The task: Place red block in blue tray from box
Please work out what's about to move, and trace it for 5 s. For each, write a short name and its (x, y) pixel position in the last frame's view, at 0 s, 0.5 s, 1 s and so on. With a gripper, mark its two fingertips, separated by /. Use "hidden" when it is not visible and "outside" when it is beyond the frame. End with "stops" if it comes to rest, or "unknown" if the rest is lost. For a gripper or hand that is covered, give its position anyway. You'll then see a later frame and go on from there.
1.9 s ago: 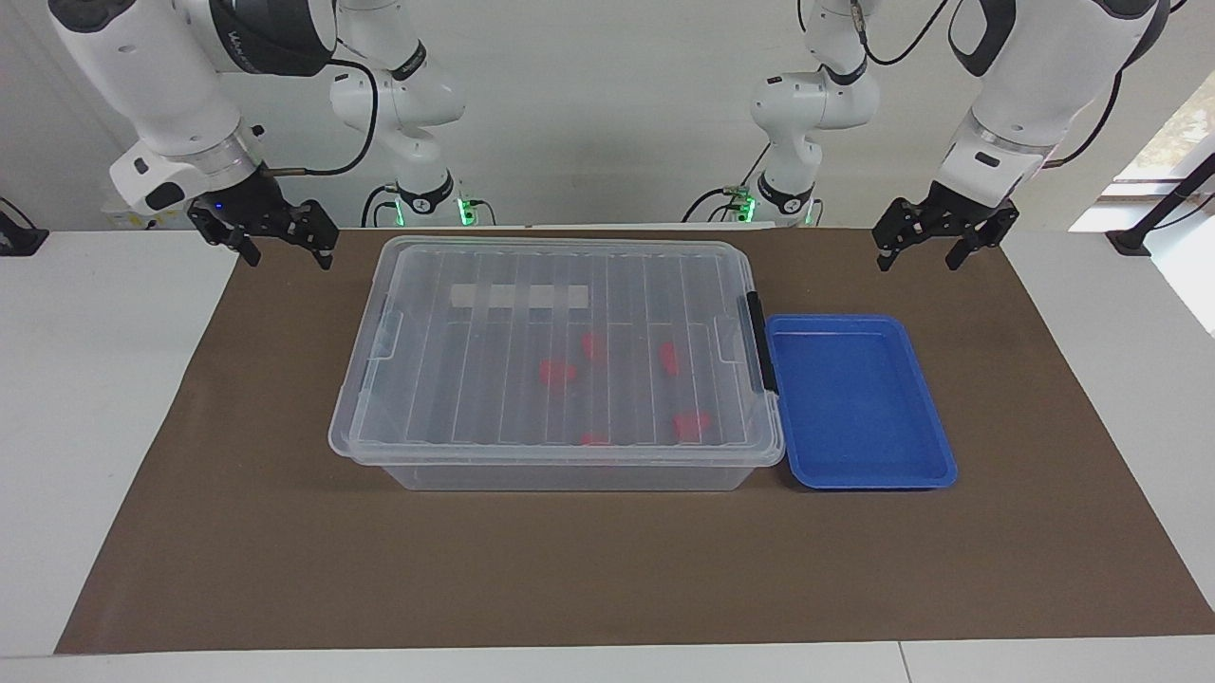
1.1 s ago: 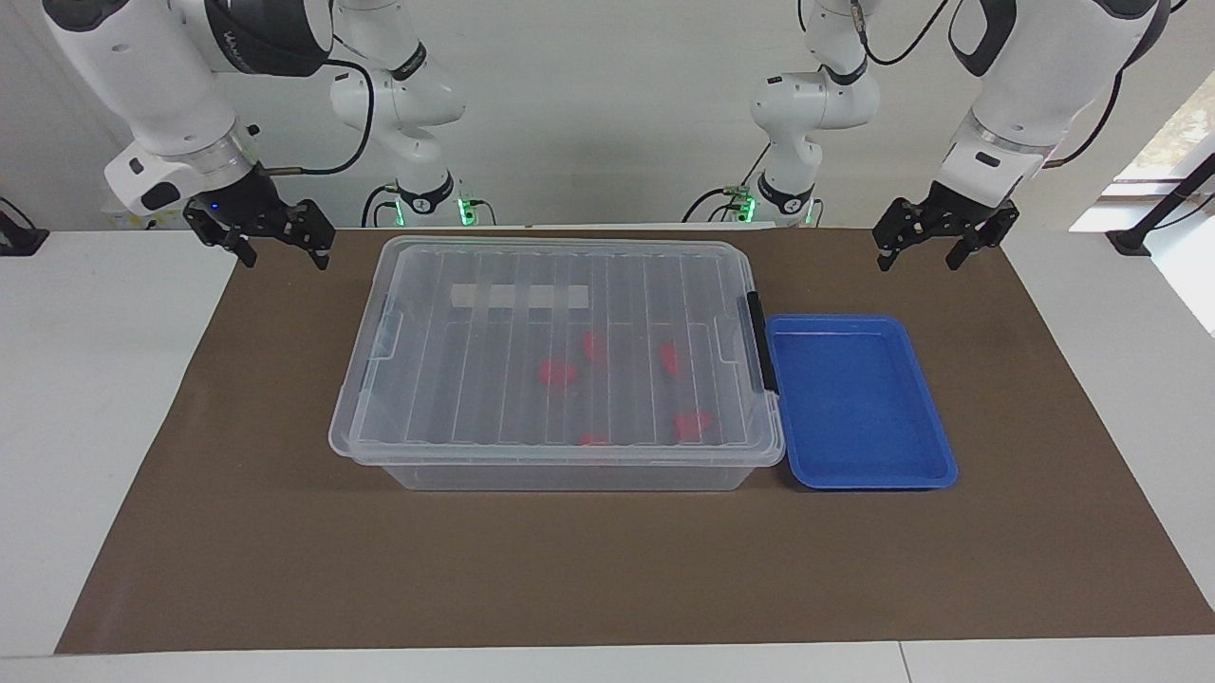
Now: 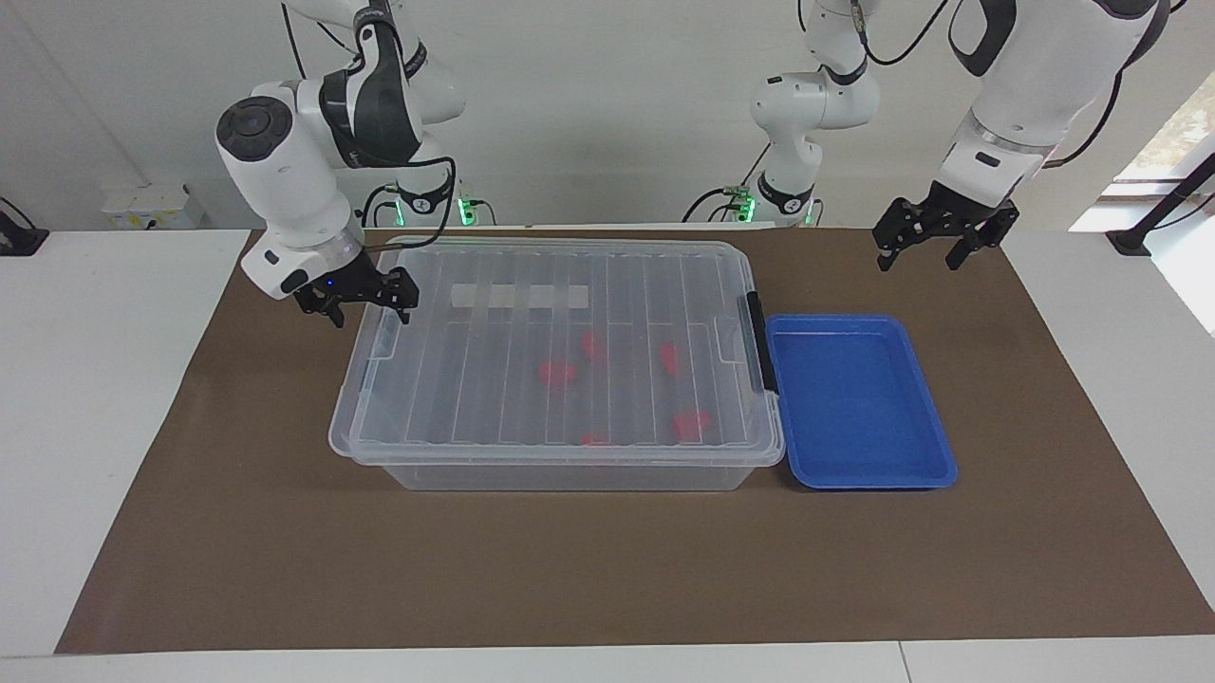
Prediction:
clear plastic box lid: (560, 343) (560, 343) (560, 343) (540, 342) (496, 340) (475, 340) (465, 340) stops
robot's left gripper: (889, 264)/(953, 262) (889, 264)/(953, 262) (889, 264)/(953, 262) (889, 263)/(953, 262) (881, 256)/(945, 255) (852, 253)/(917, 256) (742, 259)/(806, 264) (696, 296)/(753, 298) (681, 328)/(733, 329) stops
robot's right gripper: (342, 322)/(403, 320) (322, 328)/(381, 327) (316, 328)/(374, 327) (284, 328)/(343, 326) (250, 330)/(311, 326) (213, 327)/(275, 321) (201, 327)/(265, 321) (202, 327)/(266, 321) (207, 325)/(270, 323) (220, 329)/(281, 327) (211, 335)/(274, 330)

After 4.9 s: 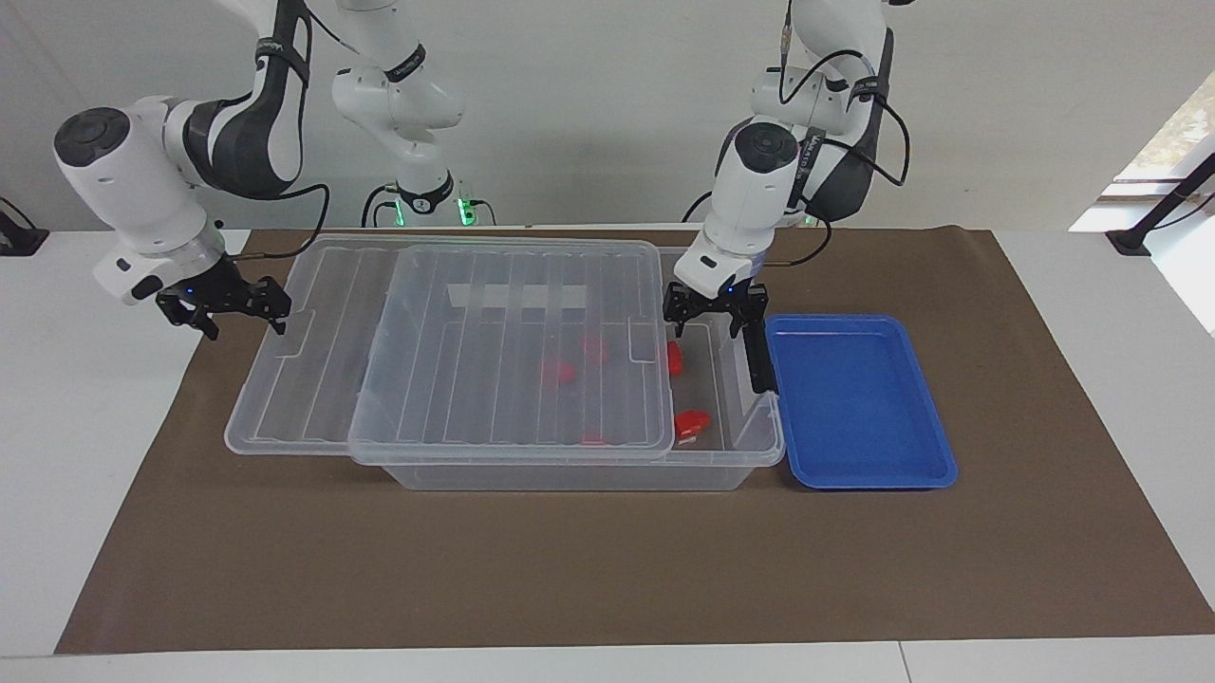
clear plastic box lid: (461, 340) (442, 338) (426, 336) (420, 336) (420, 336) (420, 336) (420, 336) (420, 336) (431, 336) (476, 338) (508, 340)
red block: (670, 359) (670, 359) (670, 359) (670, 359) (678, 344) (737, 329) (803, 320) (843, 340) (847, 379) (843, 391) (841, 393)
robot's left gripper: (681, 335)/(731, 335) (674, 340)/(723, 341) (655, 350)/(701, 350) (655, 363)/(684, 362) (664, 353)/(682, 352) (699, 305)/(719, 303) (801, 322)/(821, 319) (849, 357)/(868, 356) (838, 389)/(863, 387) (837, 382)/(889, 380) (866, 332)/(927, 330)
robot's right gripper: (215, 334)/(278, 330) (193, 336)/(258, 329) (178, 335)/(243, 326) (173, 334)/(239, 325) (172, 333)/(238, 325) (169, 313)/(239, 302) (123, 303)/(185, 295) (175, 326)/(177, 325) (238, 340)/(238, 340) (285, 344)/(285, 344) (315, 345)/(315, 345)

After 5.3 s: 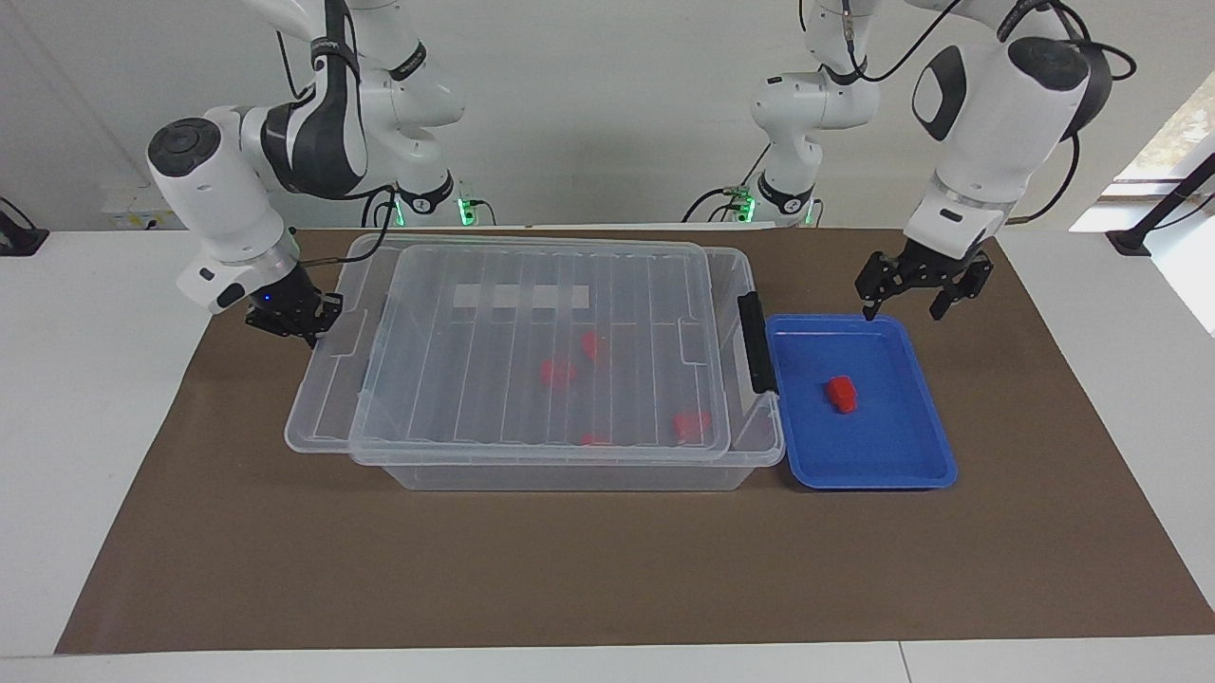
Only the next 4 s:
clear plastic box lid: (514, 340) (535, 340) stops
robot's left gripper: (886, 290)/(950, 288) (900, 269)/(966, 266) (899, 265)/(966, 263) (904, 263)/(971, 261) stops
robot's right gripper: (320, 345)/(320, 345) (335, 345)/(336, 345) (336, 345)/(336, 345) (334, 331)/(338, 331) (281, 268)/(328, 265) (263, 255)/(329, 255) stops

